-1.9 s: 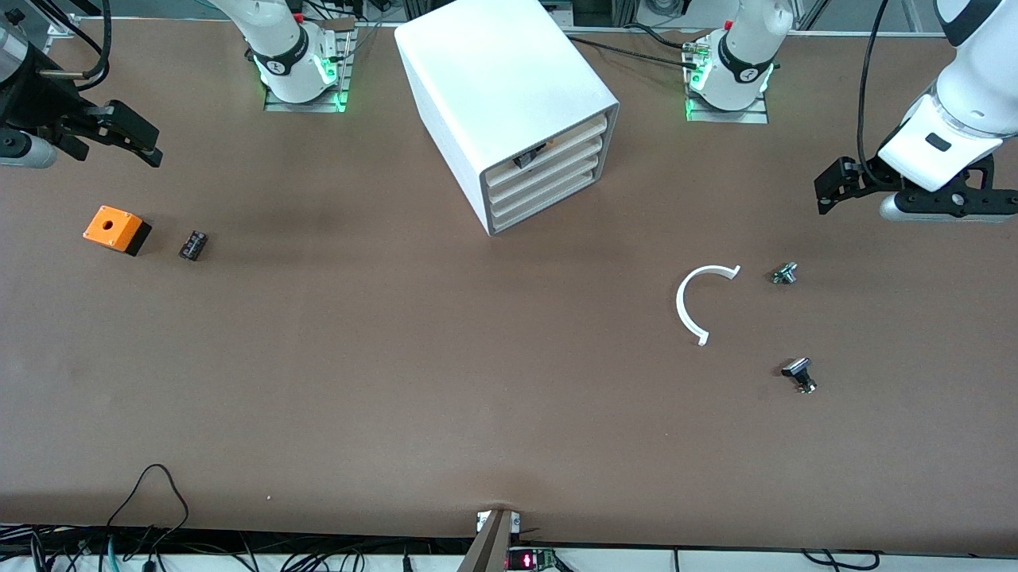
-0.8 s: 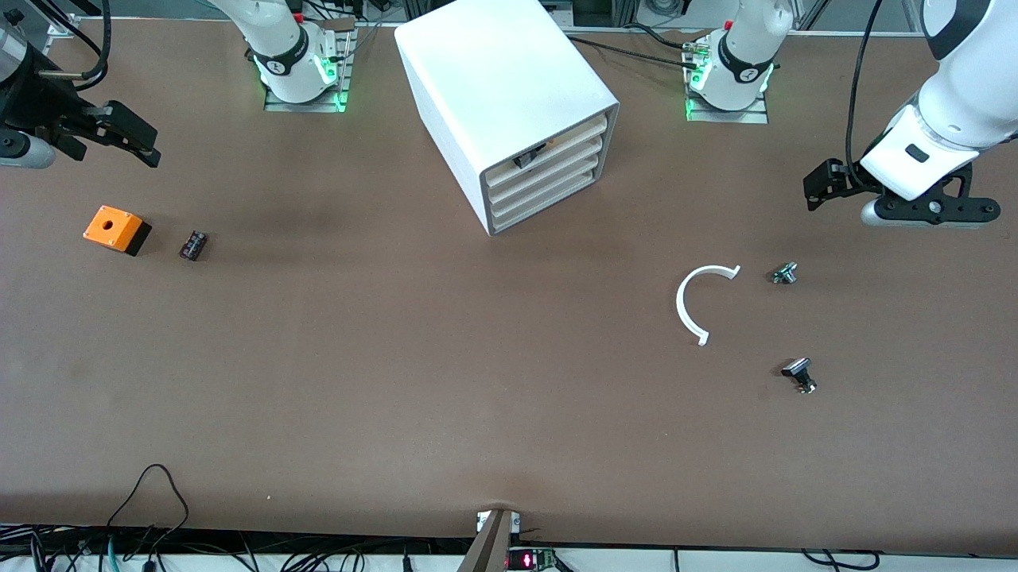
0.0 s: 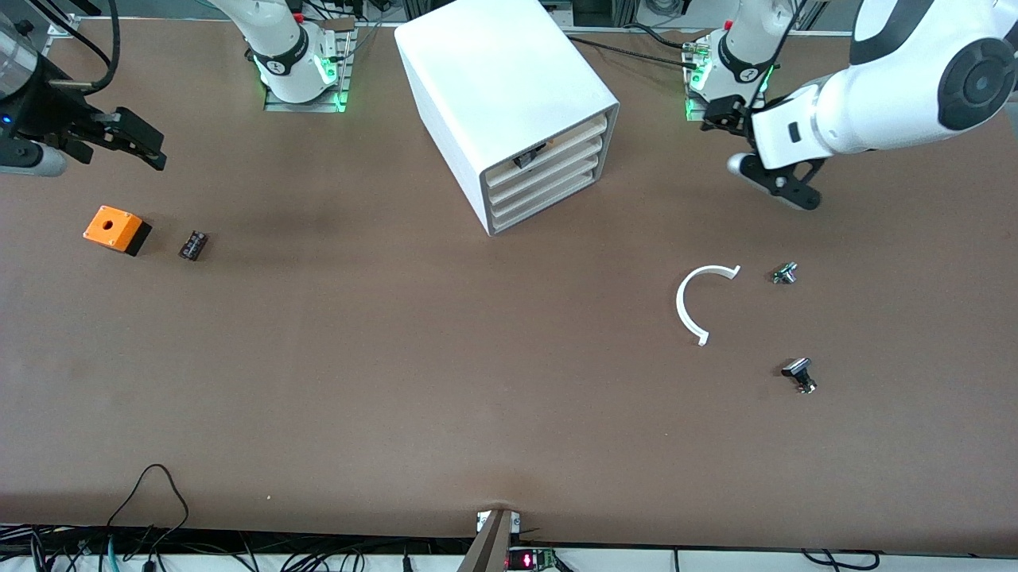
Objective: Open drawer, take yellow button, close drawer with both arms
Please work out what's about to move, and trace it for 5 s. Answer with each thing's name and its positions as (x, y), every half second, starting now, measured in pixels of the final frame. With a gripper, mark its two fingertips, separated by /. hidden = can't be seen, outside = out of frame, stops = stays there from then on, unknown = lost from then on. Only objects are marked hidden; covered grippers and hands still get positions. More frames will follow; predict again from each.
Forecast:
white top drawer: (525, 110) (525, 110) (525, 110) (525, 110) (525, 110) (525, 110) (525, 110) (537, 131) (554, 161) (562, 176) (563, 176)
yellow-capped push button: (538, 151) (538, 151) (538, 151) (538, 151) (538, 151) (538, 151) (538, 151) (549, 171) (565, 198) (573, 211) (574, 211)
robot's left gripper: (707, 127)/(753, 151) (649, 156)/(674, 186) (611, 152)/(621, 180) (597, 152)/(597, 177) (580, 146)/(579, 155) (573, 140)/(572, 152) (565, 137)/(564, 144) (570, 150)/(570, 154) (600, 196)/(600, 200) (606, 203)/(603, 215) (640, 210)/(634, 240)
robot's right gripper: (92, 158)/(159, 165) (177, 181)/(237, 192) (243, 201)/(298, 217) (265, 218)/(319, 234) (266, 217)/(320, 234) (266, 216)/(320, 234) (267, 216)/(321, 234) (274, 214)/(327, 232) (309, 221)/(362, 241) (384, 236)/(432, 261) (484, 226)/(525, 256)

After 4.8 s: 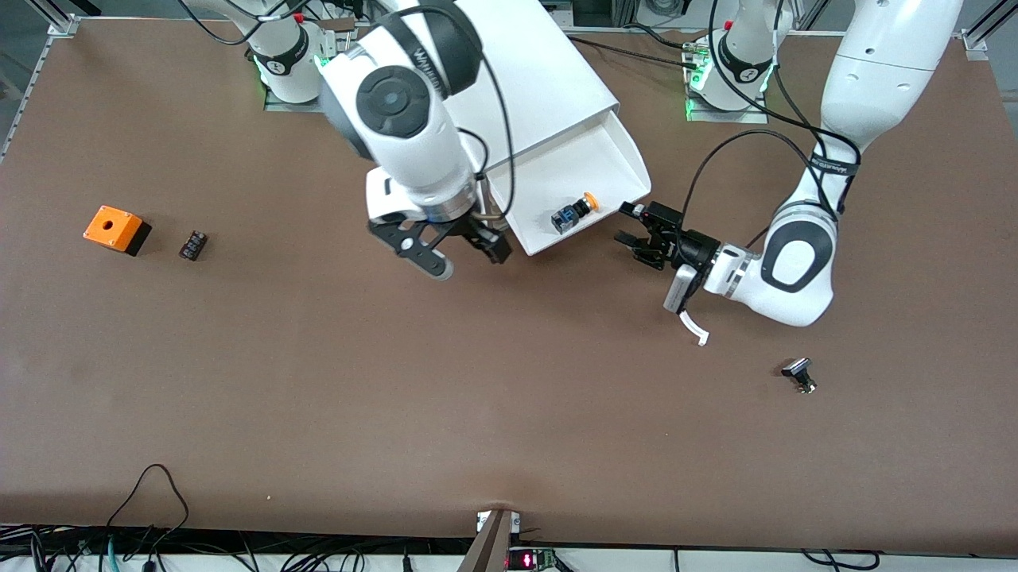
white top drawer: (563, 176) (563, 176) (563, 176) (565, 177) (568, 180) (568, 180) (568, 180) (568, 180) (568, 180) (563, 171) (550, 151)
yellow-capped push button: (574, 211) (574, 211) (574, 211) (575, 212) (567, 214) (499, 225) (380, 243) (281, 262) (249, 286) (246, 298) (251, 300)
robot's left gripper: (620, 208)/(615, 233) (686, 212)/(686, 242) (747, 209)/(769, 240) (809, 211)/(859, 244) (812, 217)/(866, 250) (809, 224)/(863, 258) (767, 280)/(823, 298) (681, 292)/(731, 288) (596, 272)/(640, 257) (569, 236)/(611, 220) (554, 213)/(596, 198)
robot's right gripper: (450, 230)/(493, 259) (530, 218)/(566, 249) (558, 202)/(590, 234) (567, 212)/(585, 230) (574, 215)/(585, 226) (489, 226)/(504, 237) (365, 239)/(384, 244) (270, 267)/(290, 269) (235, 298)/(252, 297) (240, 302)/(255, 301) (237, 304)/(261, 303)

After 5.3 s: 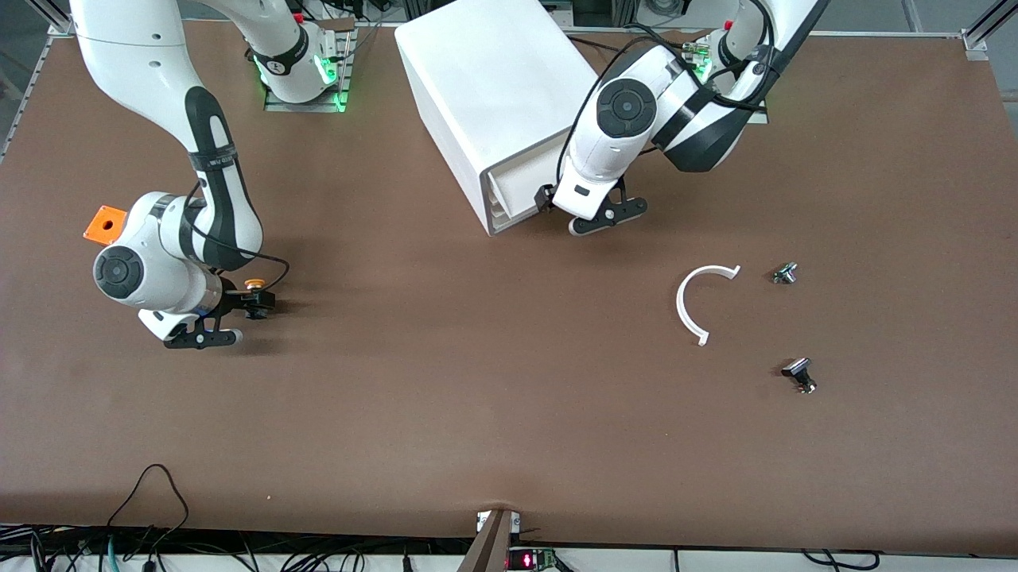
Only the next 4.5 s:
white top drawer: (542, 138) (532, 121) (527, 114) stops
robot's left gripper: (549, 207)/(591, 193) (535, 190)/(576, 176) (529, 181)/(570, 166) (530, 177)/(571, 162) (529, 176)/(570, 161) (548, 201)/(593, 189) (663, 250)/(716, 244) (772, 245)/(835, 250) (832, 235)/(898, 238) (832, 211)/(896, 214)
robot's right gripper: (229, 307)/(267, 305) (199, 291)/(245, 285) (146, 252)/(200, 243) (116, 222)/(176, 218) (124, 195)/(187, 194) (125, 173)/(192, 171) (100, 150)/(168, 154) (79, 150)/(146, 157) (87, 155)/(155, 161) (92, 154)/(159, 160)

